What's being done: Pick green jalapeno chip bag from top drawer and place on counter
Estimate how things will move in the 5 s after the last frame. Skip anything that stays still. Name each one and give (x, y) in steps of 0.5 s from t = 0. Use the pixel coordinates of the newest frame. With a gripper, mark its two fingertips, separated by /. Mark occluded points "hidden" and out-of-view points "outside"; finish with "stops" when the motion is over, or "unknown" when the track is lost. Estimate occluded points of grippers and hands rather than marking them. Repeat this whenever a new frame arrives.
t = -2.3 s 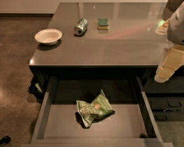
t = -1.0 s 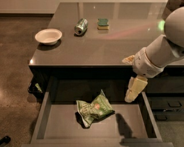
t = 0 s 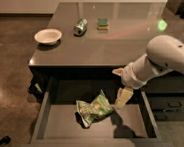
green jalapeno chip bag: (95, 109) (95, 109) (95, 109) (95, 109) (95, 109) (94, 113) (94, 115) (93, 113) (92, 107) (88, 90) (87, 73)
robot gripper: (112, 72)/(117, 108) (108, 76)/(113, 111) (104, 79)/(110, 113) (100, 84)/(107, 117) (98, 87)/(105, 119) (92, 94)/(100, 121) (91, 101)/(96, 118) (91, 104)/(95, 115) (91, 100)/(94, 108) (87, 82)/(90, 90) (86, 63)/(88, 73)

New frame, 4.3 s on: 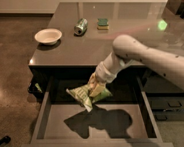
green jalapeno chip bag: (89, 95) (88, 79) (88, 71) (87, 69) (86, 72) (87, 72) (87, 73) (90, 60) (90, 39) (89, 41) (90, 47)
robot gripper: (88, 88)/(91, 96) (86, 69)/(89, 79) (86, 61)/(89, 71) (86, 60)/(89, 70) (85, 63)/(87, 73) (85, 64)/(88, 74) (85, 65)/(88, 75) (88, 51)/(91, 61) (88, 30)/(91, 41) (88, 33)/(90, 42) (89, 40)/(91, 48)

